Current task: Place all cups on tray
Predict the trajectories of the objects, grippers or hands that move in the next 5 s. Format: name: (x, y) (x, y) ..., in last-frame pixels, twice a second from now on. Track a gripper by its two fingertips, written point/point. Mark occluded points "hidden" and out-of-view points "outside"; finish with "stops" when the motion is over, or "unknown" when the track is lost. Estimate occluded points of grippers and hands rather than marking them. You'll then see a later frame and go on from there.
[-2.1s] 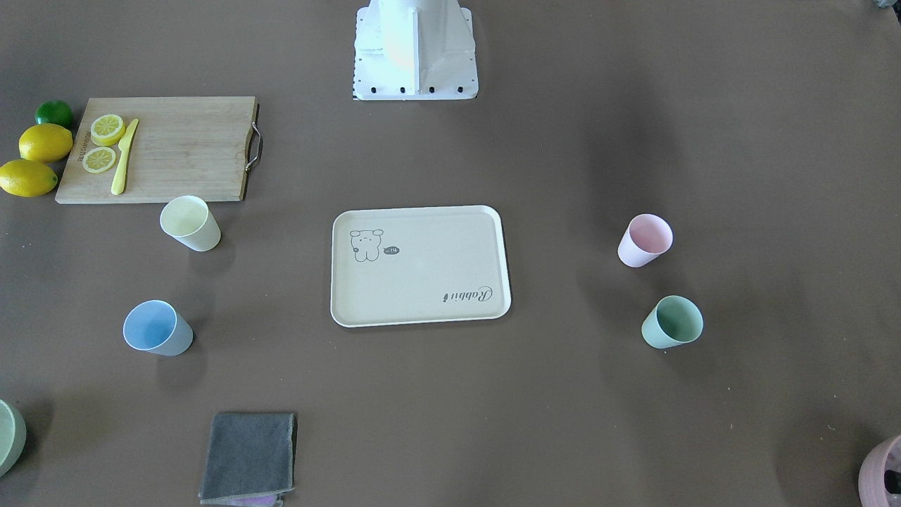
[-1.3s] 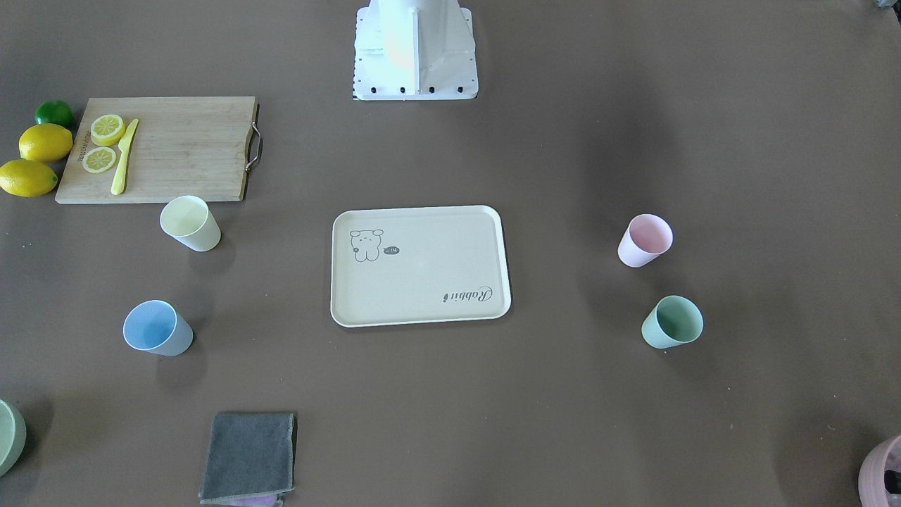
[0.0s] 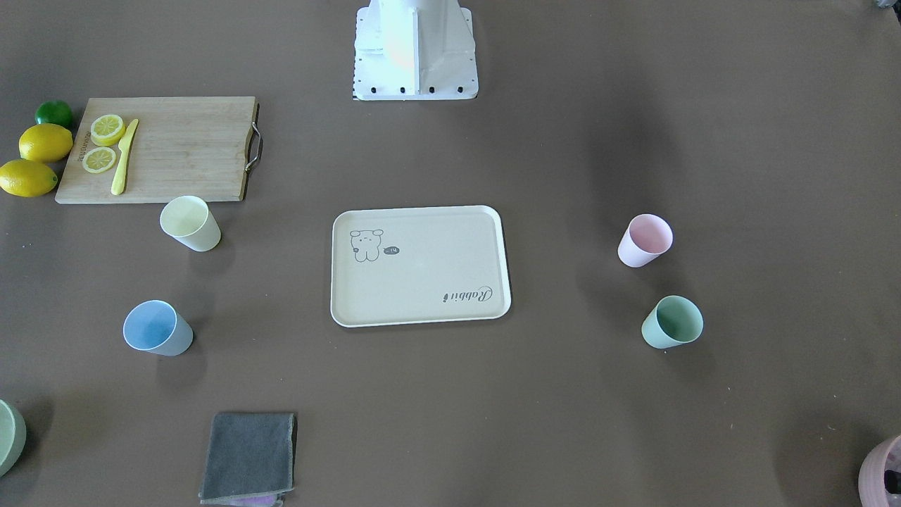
green cup: (672, 323) (672, 323) (672, 323) (672, 323) (672, 323) (672, 323) (671, 322) (648, 323) (588, 307) (501, 264) (475, 253)
robot's left gripper: outside outside outside/(897, 215) (848, 278)/(794, 258) (761, 307)/(709, 291) (721, 320)/(687, 310) (707, 333)/(683, 326) (681, 328)/(680, 328) (616, 325)/(614, 324) (519, 268)/(518, 268) (477, 238)/(476, 238)
robot's right gripper: outside outside outside (42, 236)/outside (86, 247)/(24, 253) (101, 252)/(38, 258) (102, 258)/(39, 263) (105, 260)/(43, 265) (107, 281)/(50, 284) (123, 310)/(74, 311) (135, 328)/(87, 328)

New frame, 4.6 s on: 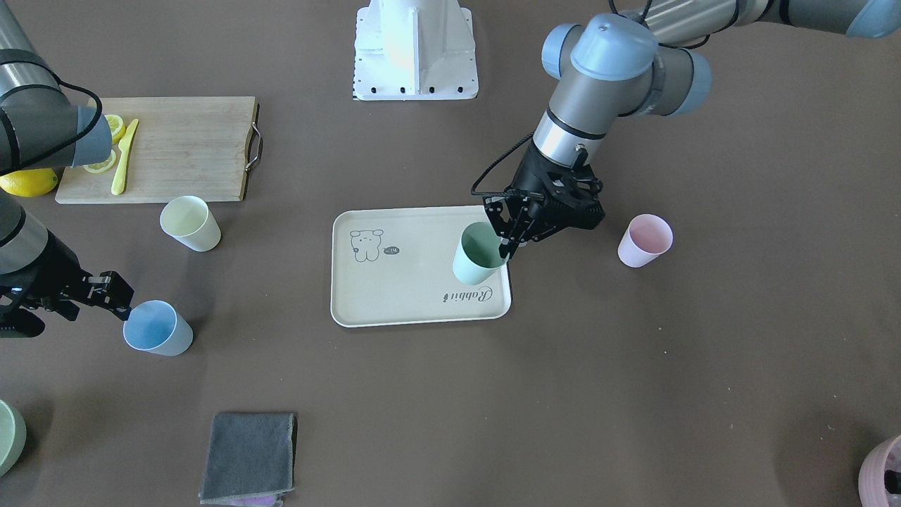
green cup: (480, 254) (474, 252) (468, 251) (469, 258) (479, 272) (485, 279) stops
blue cup: (158, 328) (158, 328) (158, 328) (158, 328) (158, 328) (178, 320) (219, 304) (259, 287) (303, 280) (347, 273) (369, 269)
robot's left gripper: (503, 255)/(503, 255) (476, 239)/(475, 239) (482, 246)/(481, 246) (495, 262)/(494, 262) (505, 275)/(504, 275) (505, 276)/(503, 276) (526, 273)/(485, 269) (611, 265)/(553, 254) (704, 257)/(644, 243) (727, 261)/(669, 247) (728, 255)/(673, 241)
robot's right gripper: (127, 315)/(77, 316) (136, 331)/(89, 330) (147, 330)/(105, 329) (146, 328)/(125, 327) (148, 327)/(130, 326) (143, 325)/(140, 325) (156, 316)/(155, 316) (236, 286)/(235, 286) (331, 255)/(330, 254) (352, 261)/(350, 261) (381, 270)/(342, 263)

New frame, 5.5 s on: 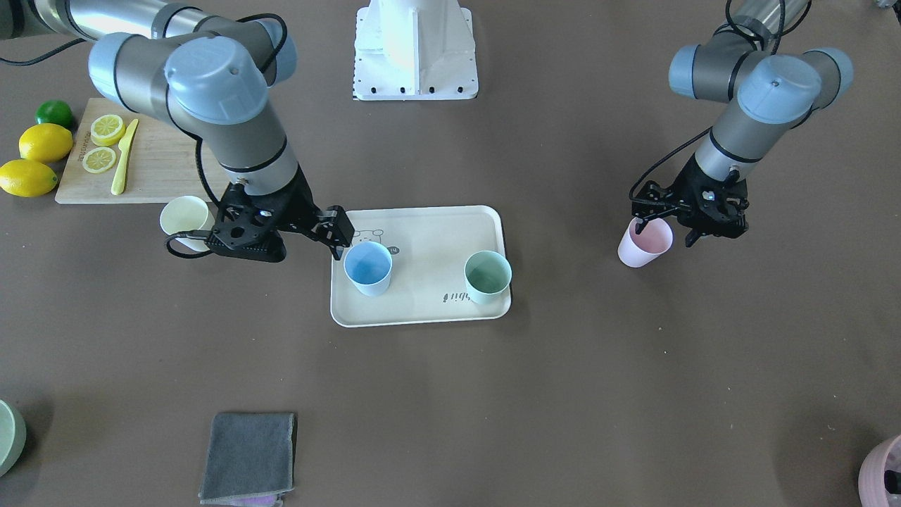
pink cup: (645, 241) (630, 237) (597, 228) (538, 215) (516, 222) (493, 228) (480, 232) stops
cream cup: (190, 224) (190, 224) (190, 224) (190, 224) (190, 224) (190, 224) (200, 223) (226, 222) (253, 220) (297, 220) (354, 221)
robot's left gripper: (686, 244)/(639, 231) (660, 246)/(649, 243) (628, 235)/(626, 235) (546, 218)/(545, 218) (506, 219)/(504, 219) (499, 230)/(484, 228) (530, 217)/(476, 206) (564, 227)/(507, 215) (603, 238)/(546, 225) (702, 259)/(644, 243) (732, 264)/(672, 247)
robot's right gripper: (339, 256)/(283, 249) (261, 239)/(201, 235) (192, 222)/(133, 220) (167, 213)/(111, 214) (154, 207)/(100, 210) (159, 209)/(106, 210) (177, 211)/(134, 210) (179, 215)/(173, 215) (221, 216)/(218, 216) (291, 206)/(288, 206) (338, 214)/(336, 214)

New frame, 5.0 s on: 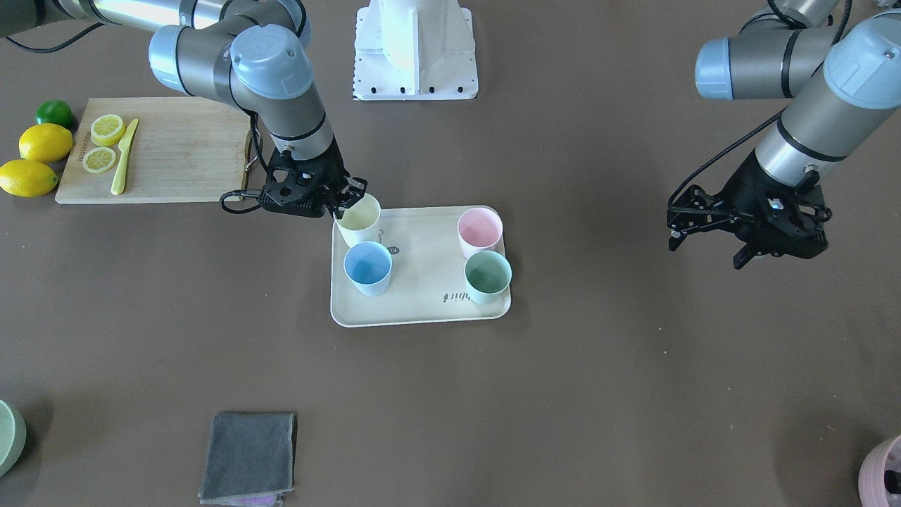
robot's left gripper: (732, 264)/(672, 247) (734, 265)/(675, 248) (803, 250)/(744, 232) outside/(850, 193) outside outside outside stops
robot's right gripper: (339, 215)/(337, 215) (353, 218)/(328, 215) (299, 233)/(242, 231) (139, 245)/(73, 254) outside outside outside stops

